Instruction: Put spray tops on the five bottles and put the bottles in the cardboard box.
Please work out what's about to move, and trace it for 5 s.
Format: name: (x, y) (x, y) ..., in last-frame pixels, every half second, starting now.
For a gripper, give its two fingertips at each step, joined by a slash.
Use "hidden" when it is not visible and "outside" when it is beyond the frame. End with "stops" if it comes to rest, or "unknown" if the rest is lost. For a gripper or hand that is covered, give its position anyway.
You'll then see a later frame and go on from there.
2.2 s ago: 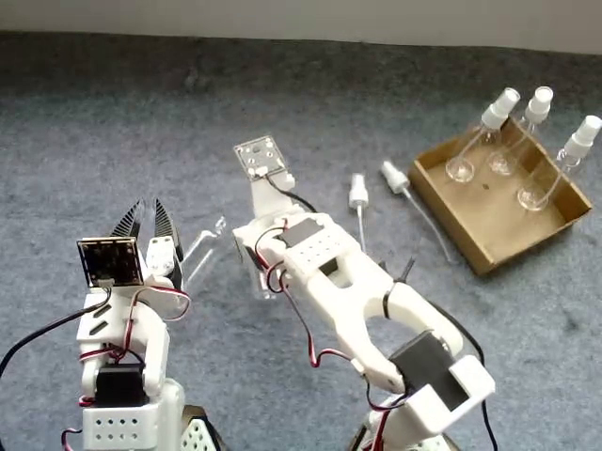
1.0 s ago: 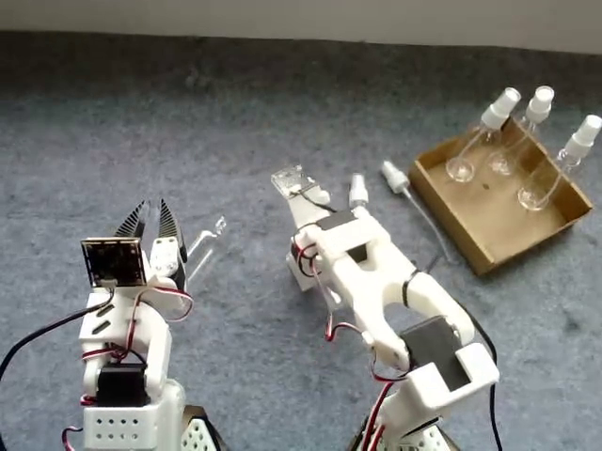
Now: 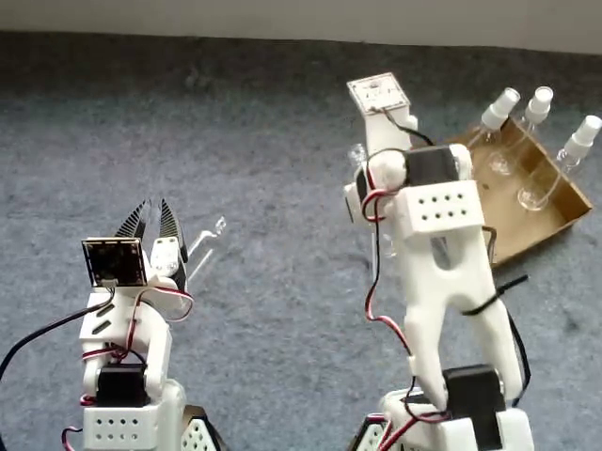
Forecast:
clear plastic bottle: (373, 208) (386, 226) (417, 257) (412, 279) (405, 290) (401, 297) (398, 303) (395, 300) (388, 295) stops
left gripper: (147, 200)/(163, 198) (155, 200)/(172, 198) stops
right gripper: (355, 205)/(390, 195) (367, 225)/(404, 215) (397, 255)/(436, 248) (392, 279)/(430, 270) (387, 291)/(423, 280) (383, 298)/(419, 286) (380, 305)/(415, 292) (378, 305)/(411, 291) (371, 301)/(404, 287) stops

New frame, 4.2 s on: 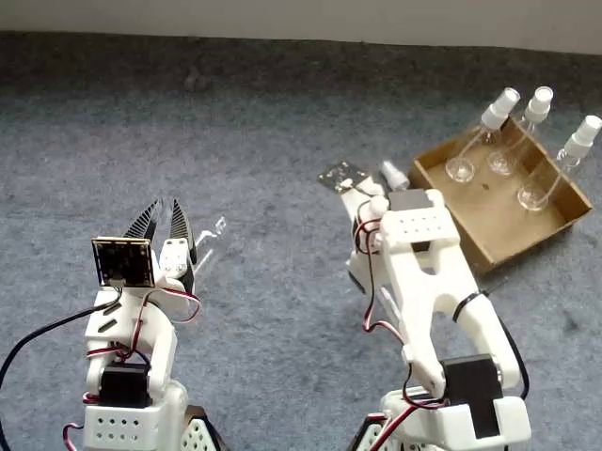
clear plastic bottle: (385, 293) (385, 294) (385, 294) (389, 285) (396, 271) (397, 263) (393, 264) (387, 262) (384, 262) (387, 260) (385, 246)
left gripper: (158, 200)/(175, 199) (158, 200)/(175, 199) (158, 200)/(175, 199) (163, 201)/(180, 200) (170, 202)/(187, 202) (184, 205)/(200, 205) (193, 207)/(209, 208) stops
right gripper: (368, 299)/(400, 285) (368, 300)/(400, 285) (369, 301)/(400, 286) (372, 292)/(404, 277) (378, 276)/(412, 261) (379, 267)/(414, 253) (374, 267)/(410, 253) (365, 259)/(404, 245) (361, 254)/(400, 241) (363, 252)/(403, 241) (364, 234)/(404, 225)

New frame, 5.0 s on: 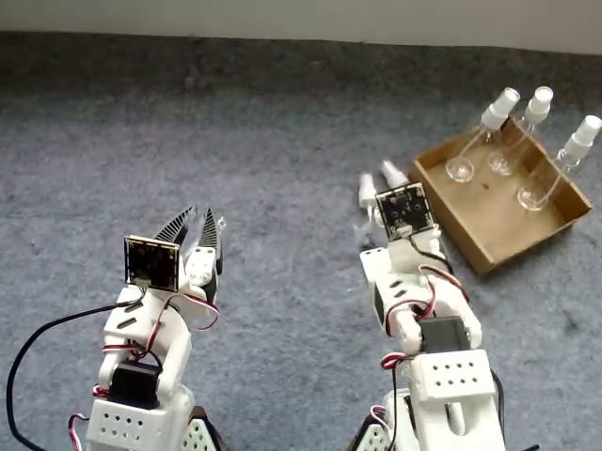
clear plastic bottle: (385, 246) (393, 257) (402, 269) (406, 276) (407, 277) (415, 277) (419, 277) stops
white spray top with tube: (370, 222) (370, 222) (370, 222) (370, 222) (370, 222) (370, 222) (370, 222) (370, 222) (364, 221) (351, 220) (339, 205)
left gripper: (193, 207)/(209, 208) (193, 212)/(209, 215) (193, 217)/(210, 221) (192, 219)/(209, 224) (197, 222)/(213, 228) (225, 224)/(243, 230) (274, 214)/(296, 216) (322, 204)/(350, 203) (349, 198)/(376, 196) (341, 197)/(360, 196) (333, 177)/(350, 178)
right gripper: (364, 234)/(404, 225) (372, 246)/(413, 239) (381, 258)/(421, 253) (384, 265)/(425, 261) (386, 266)/(427, 262) (394, 267)/(435, 264) (399, 266)/(439, 264) stops

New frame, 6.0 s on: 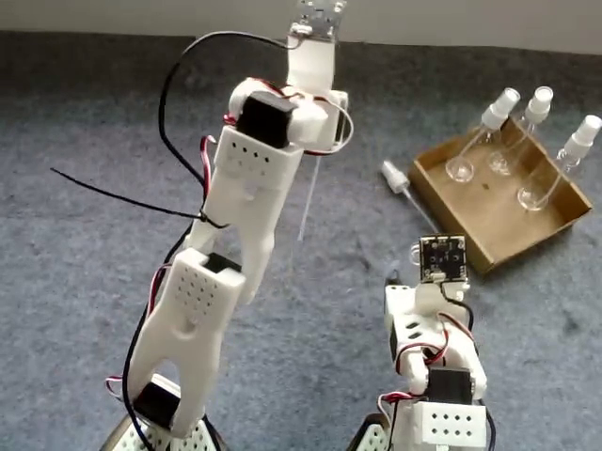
clear plastic bottle: (413, 279) (399, 270) (373, 264) (351, 260) (348, 258) stops
white spray top with tube: (316, 168) (306, 137) (295, 131) (274, 165) (287, 187) (311, 182) (315, 197) (313, 215) (322, 204) (337, 143) (352, 133)
left gripper: (317, 130)/(335, 133) (312, 91)/(335, 95) (306, 79)/(332, 85) (288, 112)/(315, 119) (303, 136)/(330, 144) (329, 132)/(356, 142) (333, 146)/(358, 154) (325, 163)/(351, 171) (323, 150)/(353, 161) (333, 88)/(366, 98) (348, 77)/(382, 86)
right gripper: (393, 270)/(433, 266) (378, 259)/(418, 251) (349, 252)/(389, 238) (325, 247)/(367, 227) (321, 244)/(365, 226) (322, 241)/(369, 232) stops

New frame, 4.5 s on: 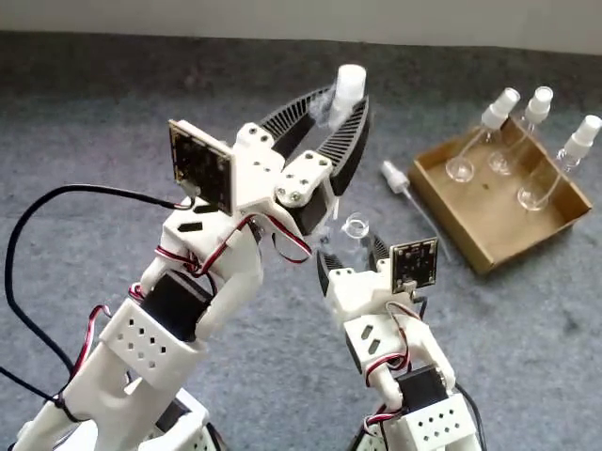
white spray top with tube: (337, 143) (352, 133) (363, 152) (360, 184) (352, 217) (355, 222) (346, 234) (346, 237) (348, 236) (351, 233) (351, 233)
left gripper: (333, 88)/(366, 98) (348, 77)/(382, 86) (360, 100)/(392, 111) (359, 139)/(388, 151) (353, 180)/(379, 193) (357, 185)/(381, 199) (341, 201)/(369, 217) (344, 203)/(370, 218) (346, 205)/(375, 224) (333, 204)/(372, 229) (279, 200)/(322, 222)

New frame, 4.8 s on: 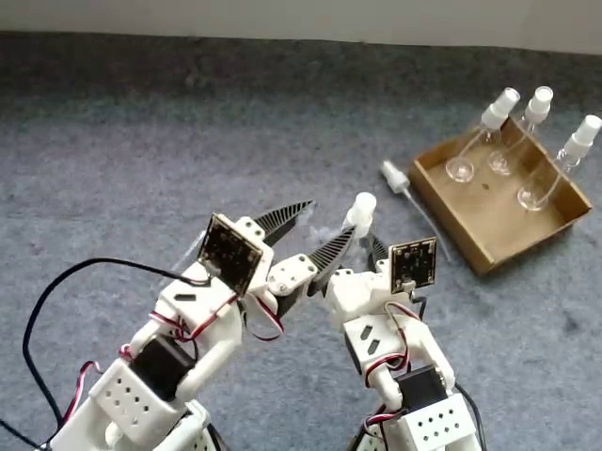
clear plastic bottle: (350, 256) (350, 256) (349, 258) (349, 258) (349, 258) (349, 258) (349, 258) (349, 258) (349, 258) (349, 258) (390, 251)
white spray top with tube: (352, 233) (351, 233) (351, 235) (351, 235) (351, 235) (351, 235) (351, 235) (351, 235) (351, 235) (351, 235) (395, 229)
left gripper: (314, 201)/(357, 226) (226, 198)/(270, 215) (184, 206)/(227, 215) (171, 221)/(214, 227) (164, 213)/(208, 218) (166, 206)/(209, 213) (158, 214)/(198, 216) (126, 221)/(164, 207) (172, 226)/(214, 232) (177, 231)/(213, 236) (182, 236)/(200, 240)
right gripper: (323, 241)/(371, 234) (323, 241)/(371, 234) (323, 244)/(370, 236) (323, 244)/(370, 237) (323, 244)/(370, 237) (323, 244)/(370, 237) (323, 244)/(370, 237) (323, 244)/(370, 237) (323, 244)/(370, 237) (323, 244)/(370, 237) (368, 233)/(417, 236)

